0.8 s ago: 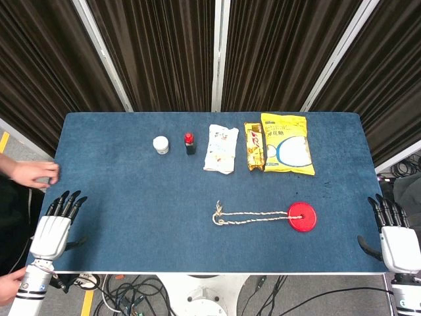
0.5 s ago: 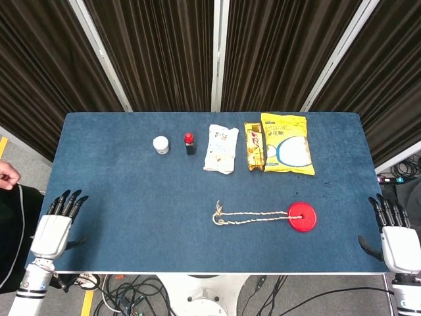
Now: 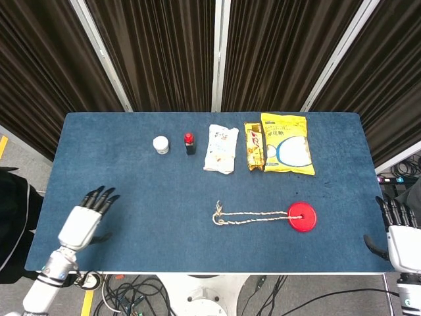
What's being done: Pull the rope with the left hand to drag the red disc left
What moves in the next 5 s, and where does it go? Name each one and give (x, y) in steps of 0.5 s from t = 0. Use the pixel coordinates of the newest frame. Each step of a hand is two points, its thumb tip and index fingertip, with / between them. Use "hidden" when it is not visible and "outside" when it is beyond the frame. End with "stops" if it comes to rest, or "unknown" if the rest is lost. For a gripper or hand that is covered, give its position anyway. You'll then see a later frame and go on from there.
red disc: (302, 217) (302, 217) (302, 217) (302, 217) (302, 217) (294, 217) (280, 217) (236, 213) (140, 190) (126, 189) (126, 189)
beige twisted rope loop: (249, 216) (249, 216) (249, 216) (249, 216) (249, 216) (241, 216) (228, 215) (188, 197) (94, 179) (74, 184) (108, 186)
left robot hand: (111, 234)/(120, 196) (169, 242)/(190, 210) (200, 245)/(228, 218) (205, 244)/(231, 220) (201, 240)/(223, 220) (195, 234)/(209, 219) (188, 225)/(194, 216) (143, 200)/(151, 190) (55, 180)/(58, 172) (32, 182)/(33, 172) (106, 178)/(111, 169)
right robot hand: (365, 235)/(376, 197) (372, 235)/(386, 196) (379, 234)/(395, 196) (383, 234)/(399, 196) (382, 234)/(399, 196) (381, 234)/(397, 196) (379, 233)/(395, 196) (377, 232)/(392, 196) (374, 232)/(388, 196) (372, 232)/(385, 196) (370, 233)/(383, 196)
human hand on the right: outside outside outside outside outside outside outside (11, 177)/(14, 174) (5, 156)/(9, 153) outside (10, 172)/(14, 168)

